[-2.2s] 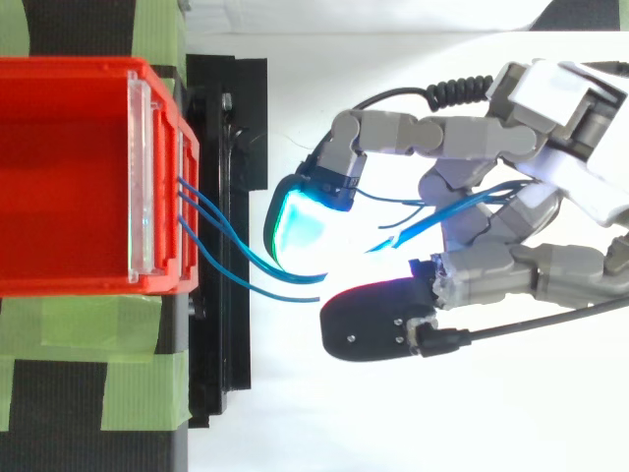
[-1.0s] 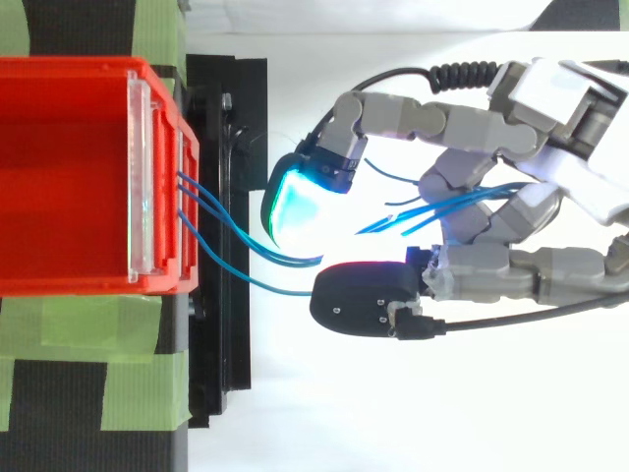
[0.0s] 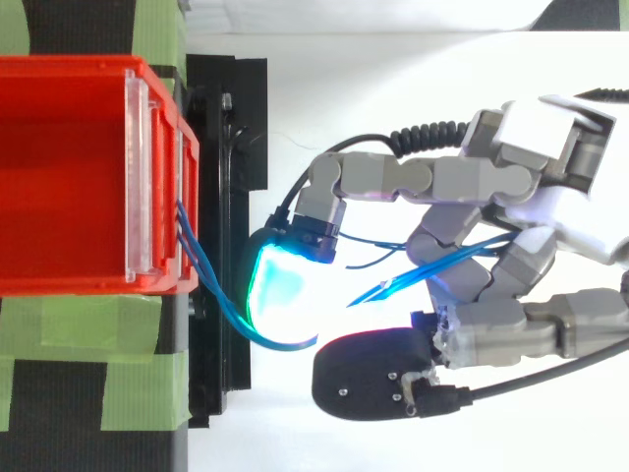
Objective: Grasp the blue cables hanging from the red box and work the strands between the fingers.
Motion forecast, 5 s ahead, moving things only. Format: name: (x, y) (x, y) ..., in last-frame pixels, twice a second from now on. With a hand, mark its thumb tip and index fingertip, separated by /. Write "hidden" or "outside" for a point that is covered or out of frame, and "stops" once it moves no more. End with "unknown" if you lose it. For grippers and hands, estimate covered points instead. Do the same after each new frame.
blue cable bundle: (326, 289) (328, 291) (326, 307) (327, 310) (327, 305) (329, 303) (330, 302) (330, 284) (330, 275) (334, 262) (335, 247)
grey robot hand: (316, 360)/(259, 335) (328, 364)/(260, 342) (331, 412)/(268, 357) (328, 409)/(269, 359) (341, 435)/(272, 353) (351, 453)/(278, 350) (349, 438)/(291, 350) (350, 402)/(304, 324) (349, 383)/(308, 314) (349, 354)/(314, 286) (346, 328)/(318, 265)

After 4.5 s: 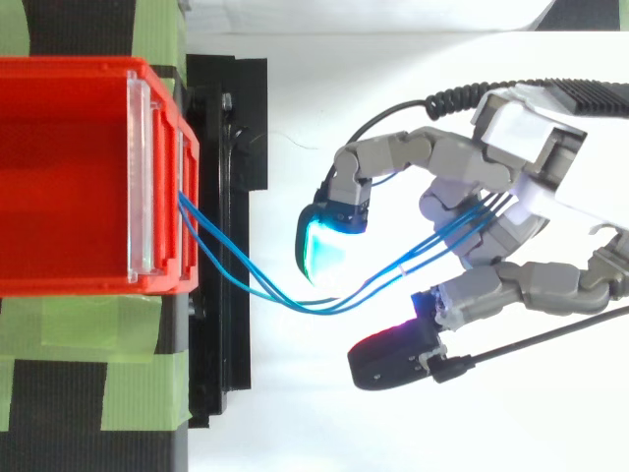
blue cable bundle: (334, 262) (335, 247) (337, 233) (340, 226) (340, 225) (340, 216) (342, 203) (341, 211) (337, 249) (334, 263) (335, 264)
grey robot hand: (349, 354)/(314, 286) (346, 328)/(318, 265) (342, 305)/(320, 247) (336, 300)/(313, 242) (331, 296)/(310, 242) (326, 277)/(306, 234) (321, 254)/(293, 216) (320, 263)/(290, 229) (321, 305)/(281, 278) (322, 322)/(275, 298) (327, 325)/(276, 303)

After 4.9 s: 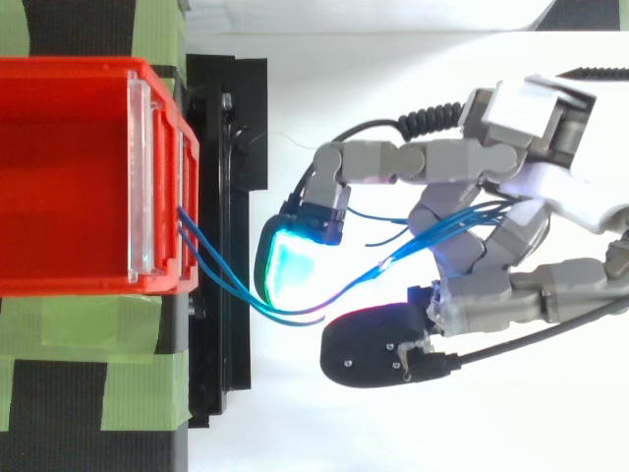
blue cable bundle: (334, 269) (341, 244) (348, 221) (358, 211) (364, 207) (366, 215) (364, 233) (356, 243) (348, 253) (348, 258) (349, 242)
grey robot hand: (323, 330)/(272, 308) (341, 302)/(291, 282) (357, 278)/(307, 260) (365, 269)/(308, 251) (374, 264)/(311, 250) (384, 272)/(316, 269) (381, 300)/(313, 295) (367, 318)/(302, 308) (352, 335)/(291, 320) (387, 412)/(294, 324) (406, 389)/(315, 307)

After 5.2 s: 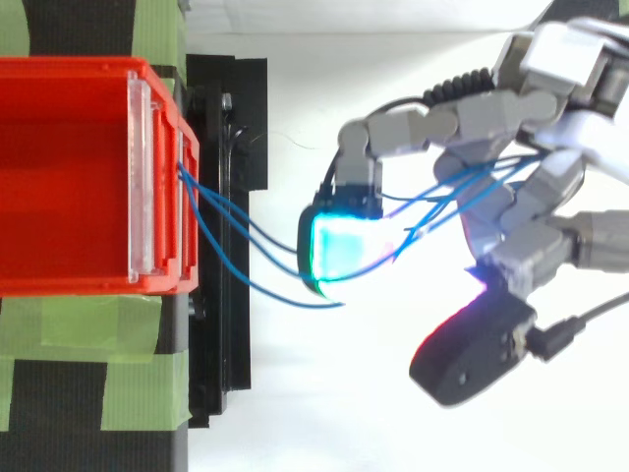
blue cable bundle: (350, 233) (352, 199) (351, 195) (350, 193) (350, 193) (349, 197) (345, 210) (337, 225) (330, 240) stops
grey robot hand: (411, 368)/(325, 298) (383, 282)/(348, 262) (359, 259)/(328, 248) (346, 248)/(306, 235) (343, 243)/(308, 229) (343, 249)/(315, 229) (338, 266)/(316, 238) (324, 285)/(303, 252) (310, 304)/(291, 266) (313, 305)/(294, 267) (324, 300)/(309, 265)

